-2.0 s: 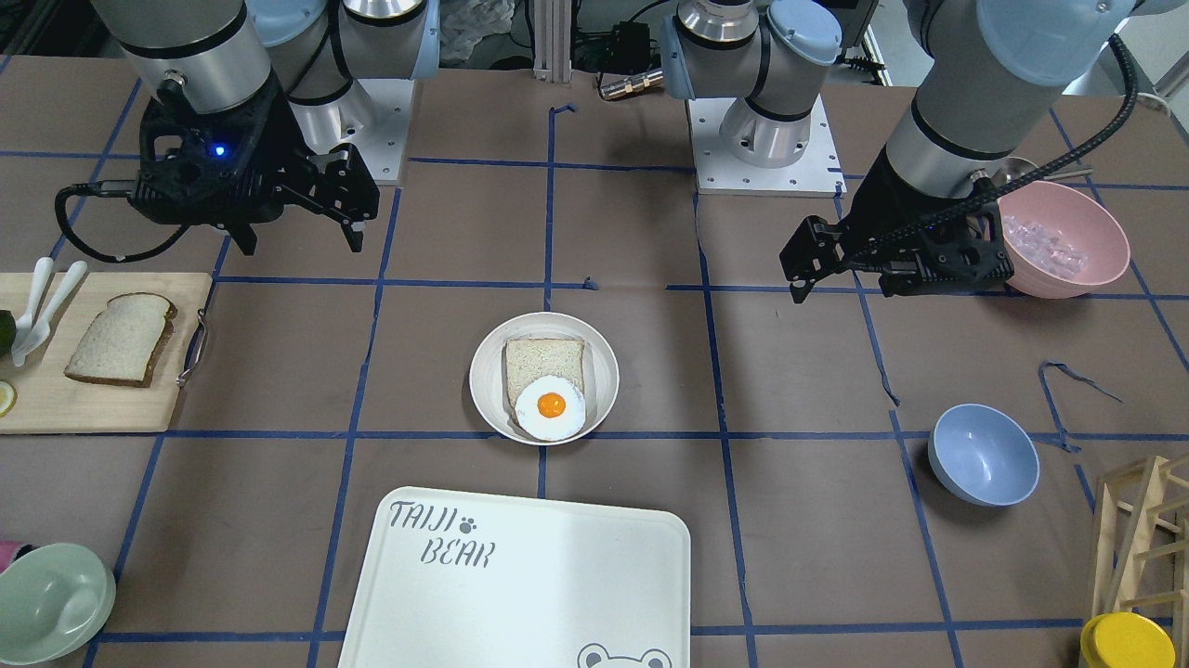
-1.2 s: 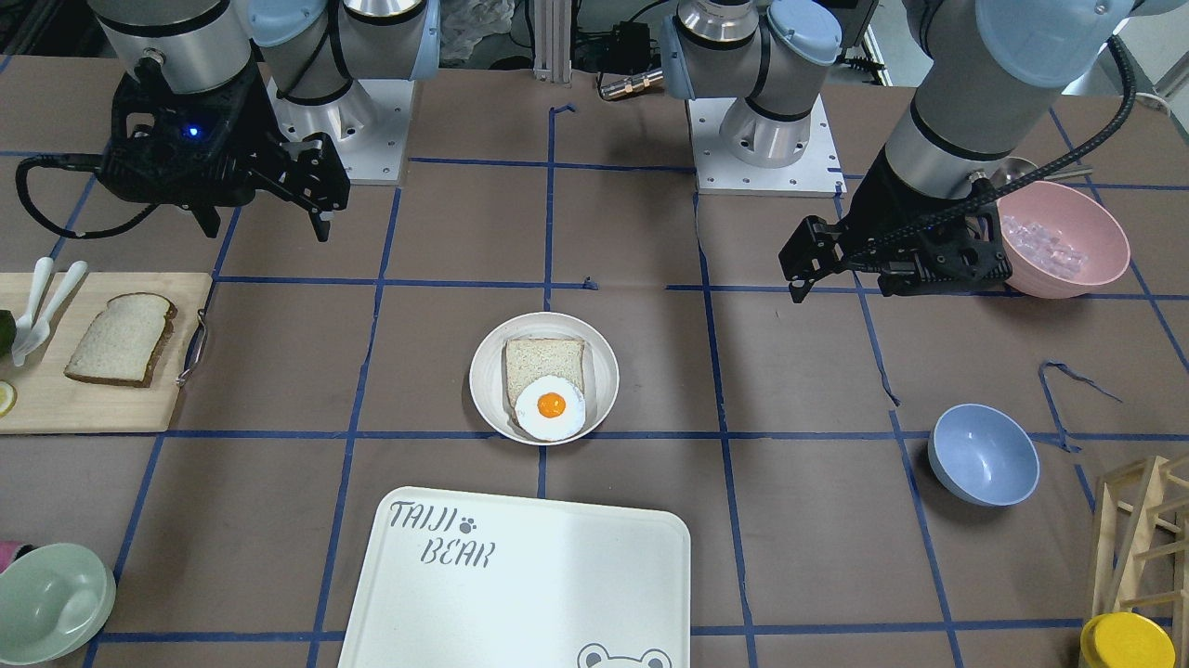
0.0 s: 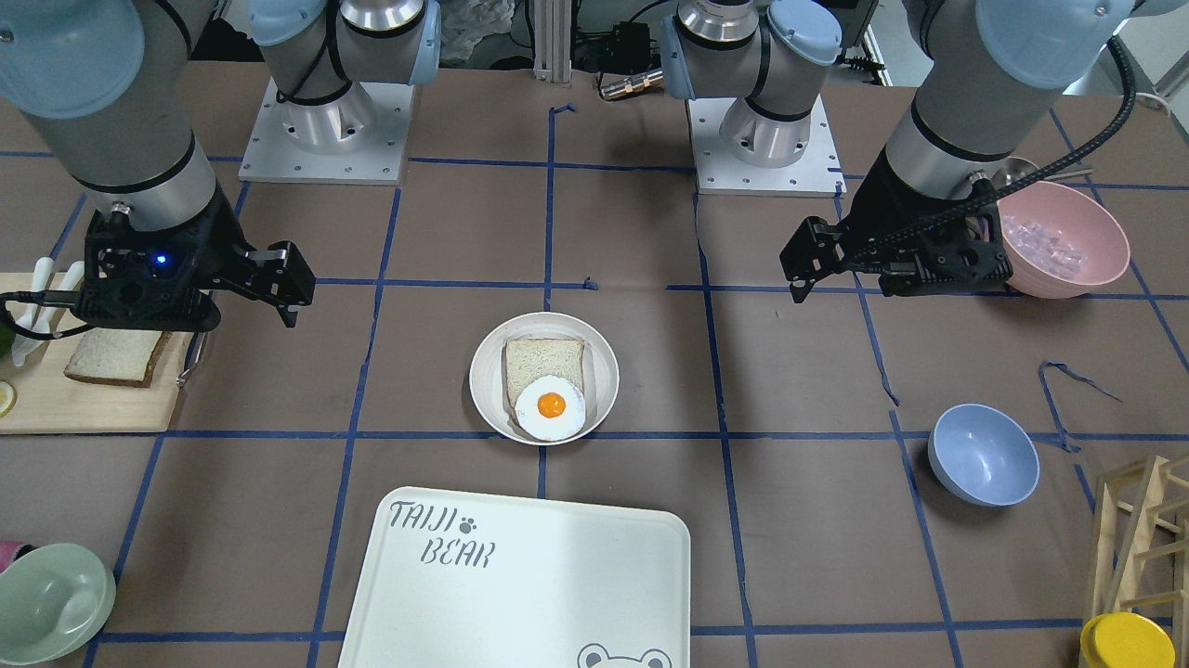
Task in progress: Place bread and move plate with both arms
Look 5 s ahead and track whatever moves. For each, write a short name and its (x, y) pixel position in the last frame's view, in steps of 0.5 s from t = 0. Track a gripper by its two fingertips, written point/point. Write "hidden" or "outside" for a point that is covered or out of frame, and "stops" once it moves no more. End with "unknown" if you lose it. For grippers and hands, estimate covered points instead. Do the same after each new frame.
robot's right gripper: (289, 318)/(193, 314) (255, 328)/(157, 324) (241, 332)/(148, 325) (215, 337)/(138, 324) (189, 326)/(124, 309) (166, 321)/(122, 310) (158, 332)/(123, 324) (165, 339)/(129, 332) (172, 338)/(139, 333) (164, 336)/(153, 334) (156, 335)/(146, 334)

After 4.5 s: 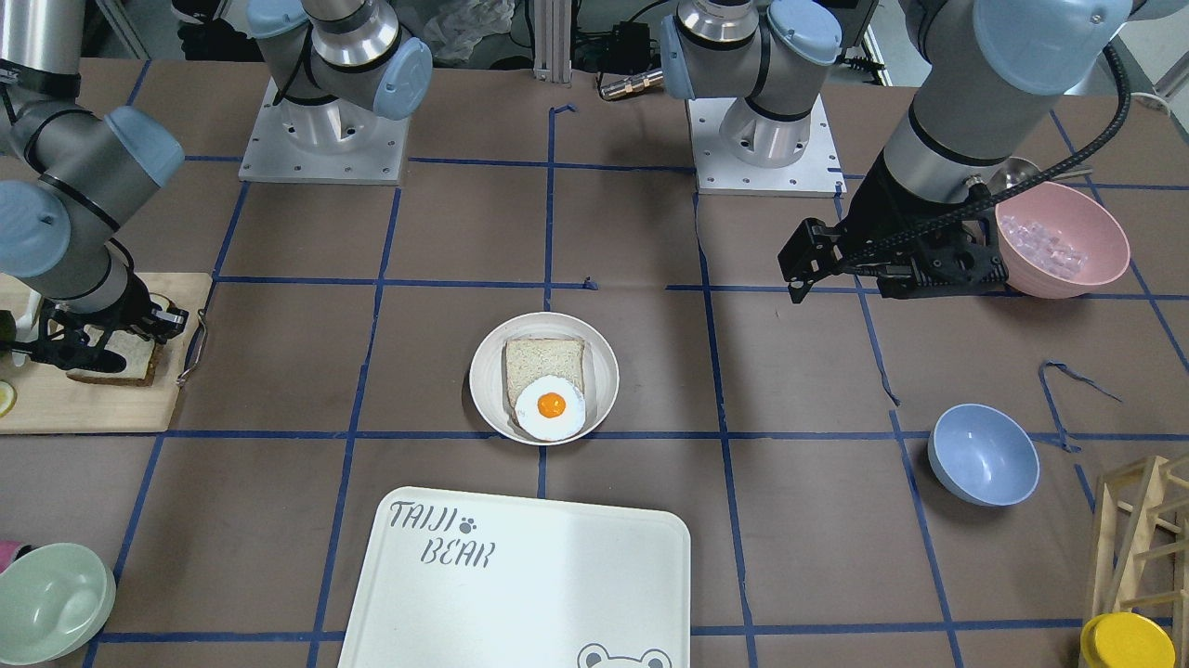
brown-crusted bread slice: (121, 340) (116, 340) (111, 340) (110, 347) (111, 357) (120, 368) (245, 369) (369, 371) (477, 374) (503, 383) (527, 387)
robot's right gripper: (165, 336)/(153, 334) (156, 335)/(146, 334) (152, 333)/(151, 332) (142, 336)/(141, 336) (130, 337)/(129, 337) (133, 335)/(132, 334) (167, 322)/(166, 322) (340, 315)/(340, 314) (510, 329)/(509, 329) (530, 342)/(530, 342) (542, 344)/(542, 344)

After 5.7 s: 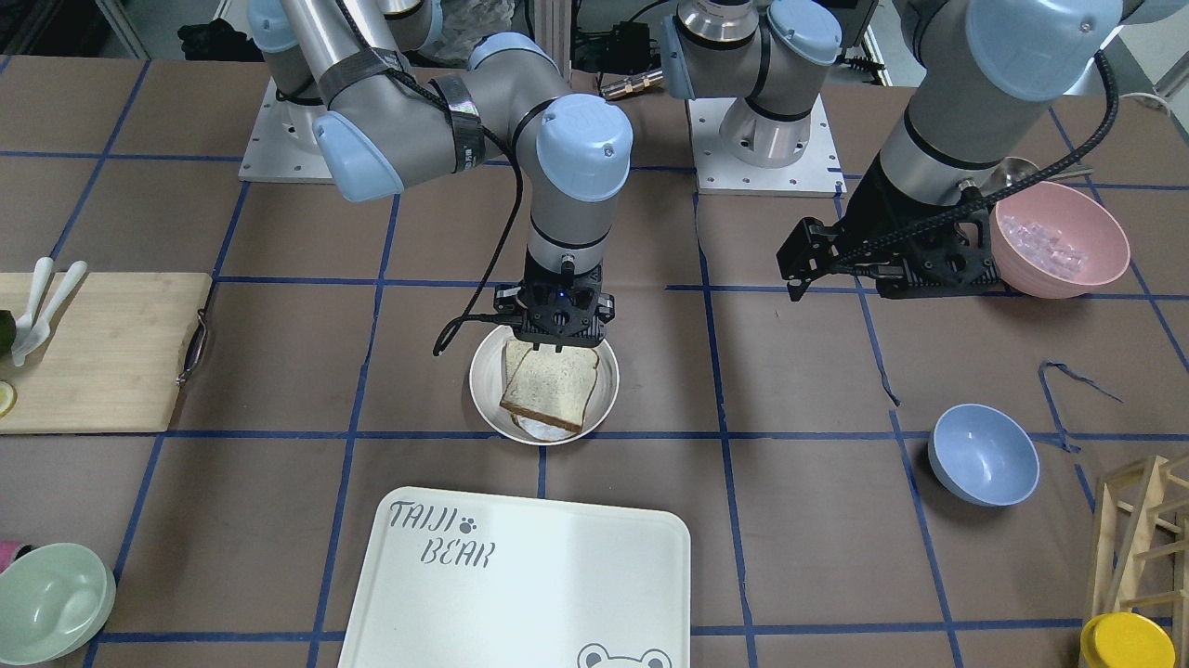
brown-crusted bread slice: (552, 384) (551, 382) (550, 381) (550, 380) (550, 380) (550, 380) (550, 380) (550, 380) (553, 387) (559, 400) (559, 437)
white round plate: (544, 379) (544, 379) (544, 379) (544, 379) (544, 379) (544, 379) (544, 379) (544, 379) (547, 385) (554, 400) (553, 437)
pale square bread slice: (544, 375) (544, 375) (544, 375) (544, 375) (544, 375) (544, 375) (544, 375) (544, 375) (547, 382) (552, 398) (551, 435)
fried egg: (550, 406) (550, 406) (550, 406) (550, 406) (550, 406) (550, 406) (550, 406) (550, 406) (554, 414) (562, 430) (563, 470)
robot's left gripper: (875, 291)/(795, 294) (875, 292)/(795, 295) (867, 305)/(789, 309) (853, 335)/(778, 339) (752, 388)/(683, 384) (681, 406)/(619, 396) (657, 402)/(614, 394) (645, 396)/(603, 387) (609, 392)/(596, 389) (611, 402)/(609, 401) (651, 431)/(649, 430)
robot's right gripper: (553, 344)/(537, 342) (553, 345)/(480, 347) (429, 337)/(336, 344) (350, 283)/(251, 284) (326, 260)/(223, 260) (320, 260)/(217, 259) (320, 257)/(218, 256) (321, 255)/(219, 254) (314, 257)/(212, 254) stops

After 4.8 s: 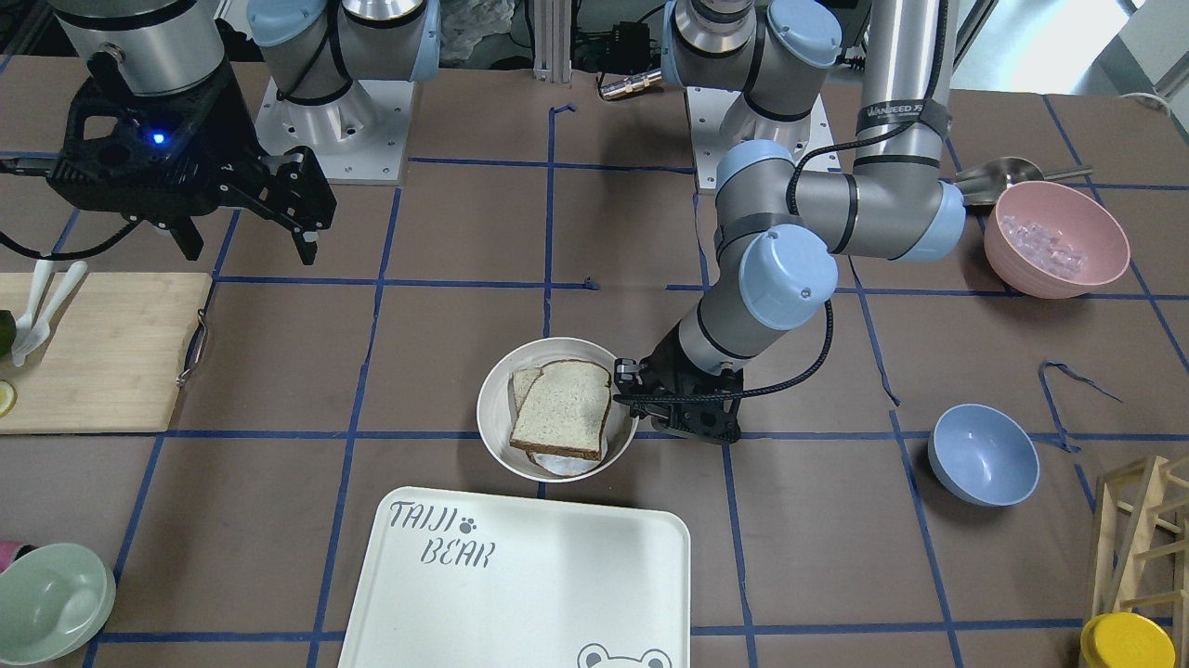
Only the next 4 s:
brown-crusted bread slice: (563, 408) (554, 474) (544, 541) (536, 585) (530, 594) stops
white round plate: (557, 408) (547, 474) (537, 541) (530, 584) (525, 591) stops
pale square bread slice: (556, 406) (546, 472) (537, 537) (529, 580) (524, 589) stops
fried egg: (567, 440) (559, 510) (551, 581) (545, 626) (542, 632) stops
robot's left gripper: (636, 415)/(634, 414) (661, 472)/(659, 471) (653, 567)/(651, 566) (617, 596)/(615, 596) (638, 600)/(607, 595) (760, 557)/(678, 549) (849, 417)/(762, 414) (886, 316)/(803, 318) (888, 264)/(805, 269)

